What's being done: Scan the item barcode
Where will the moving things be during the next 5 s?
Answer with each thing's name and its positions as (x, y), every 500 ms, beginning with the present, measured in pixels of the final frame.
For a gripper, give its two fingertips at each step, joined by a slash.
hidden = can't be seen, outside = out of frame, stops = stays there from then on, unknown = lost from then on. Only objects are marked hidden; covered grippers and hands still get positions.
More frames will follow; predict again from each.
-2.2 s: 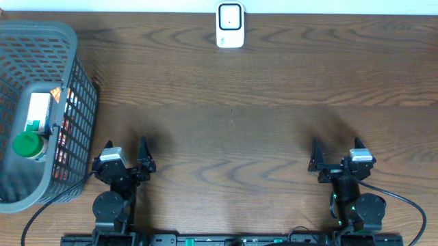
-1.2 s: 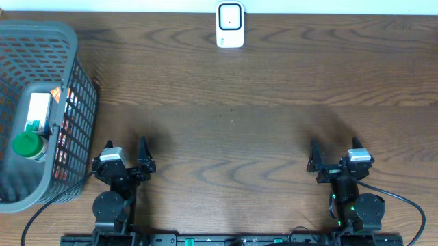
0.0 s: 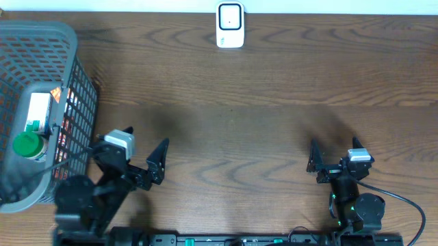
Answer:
white jar with green lid: (30, 146) (30, 146) (30, 146) (30, 146) (30, 146) (31, 146) (33, 145) (37, 148) (38, 153) stops
left gripper: (131, 127)/(168, 139) (130, 126)/(168, 139) outside outside (6, 112)/(5, 139) (27, 126)/(22, 151) (33, 127)/(26, 152) (41, 132)/(32, 156) (47, 136)/(33, 159) stops

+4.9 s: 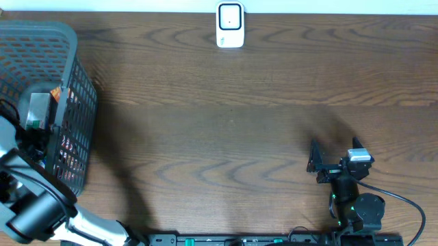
white jar with green lid: (38, 152) (37, 152) (30, 147) (30, 99) (135, 77) (183, 100) (196, 118) (193, 121) (191, 124) stops
left gripper: (47, 139)/(32, 159) (47, 139)/(31, 159) (37, 131)/(20, 154) (33, 86)/(27, 114) (129, 65)/(146, 93) (171, 91)/(196, 106) (184, 112)/(208, 122) (181, 116)/(206, 125) (178, 121)/(204, 128) (163, 110)/(207, 112) (37, 112)/(79, 130)

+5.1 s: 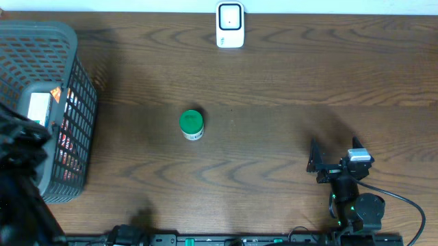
red candy bar: (68, 148) (68, 148) (68, 148) (68, 148) (68, 148) (64, 144) (59, 141) (57, 140) (58, 139) (38, 129) (29, 111)
left gripper: (7, 113)/(47, 135) (27, 79)/(54, 99) (35, 104)/(55, 113) (44, 122)/(61, 122) (50, 129)/(62, 125) (47, 123)/(57, 119) (38, 117)/(52, 110) (31, 113)/(49, 103) (43, 126)/(56, 120) (25, 117)/(36, 111) (21, 109)/(31, 102)

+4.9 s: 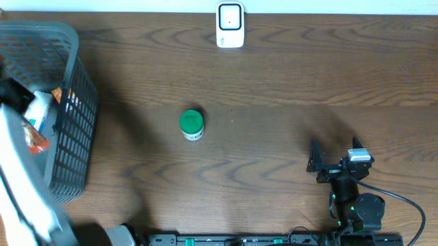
red candy bar: (23, 122) (133, 119) (225, 138) (230, 141) stops
left gripper: (12, 111)/(22, 105) (128, 118)/(139, 117) (220, 131)/(233, 138) (172, 94)/(186, 112) (85, 42)/(102, 69) (49, 87)/(65, 76) (48, 102)/(62, 82) (54, 101)/(66, 83) (58, 99)/(68, 83) (57, 96)/(67, 81) (41, 78)/(56, 68)

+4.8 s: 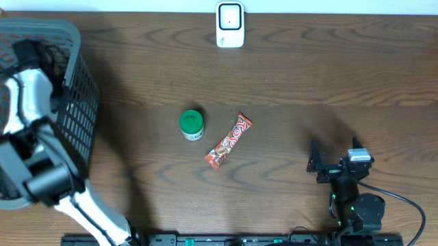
small orange box: hidden (27, 42) (211, 75) hidden hidden hidden (256, 137) stops
left gripper: (53, 92)/(64, 77) (17, 49)/(40, 49) (212, 81)/(226, 95) (249, 122)/(264, 130) outside outside outside (16, 106)/(40, 108) (23, 106)/(49, 109) (26, 109)/(53, 112) (27, 108)/(51, 112)

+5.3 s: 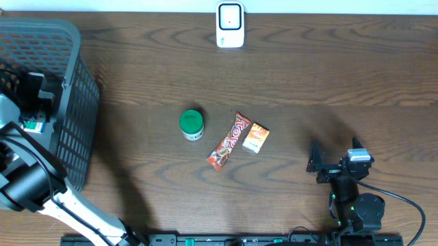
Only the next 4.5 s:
white and green box: (38, 111) (38, 111) (12, 91) (86, 68) (208, 83) (252, 101) (250, 104) (249, 107) stops
left gripper: (28, 108)/(51, 111) (28, 107)/(49, 111) (8, 88)/(24, 93) (80, 64)/(95, 73) (206, 72)/(213, 92) (253, 88)/(254, 111) (252, 93)/(250, 113) (251, 98)/(246, 115) (169, 64)/(193, 73) (65, 21)/(129, 21)

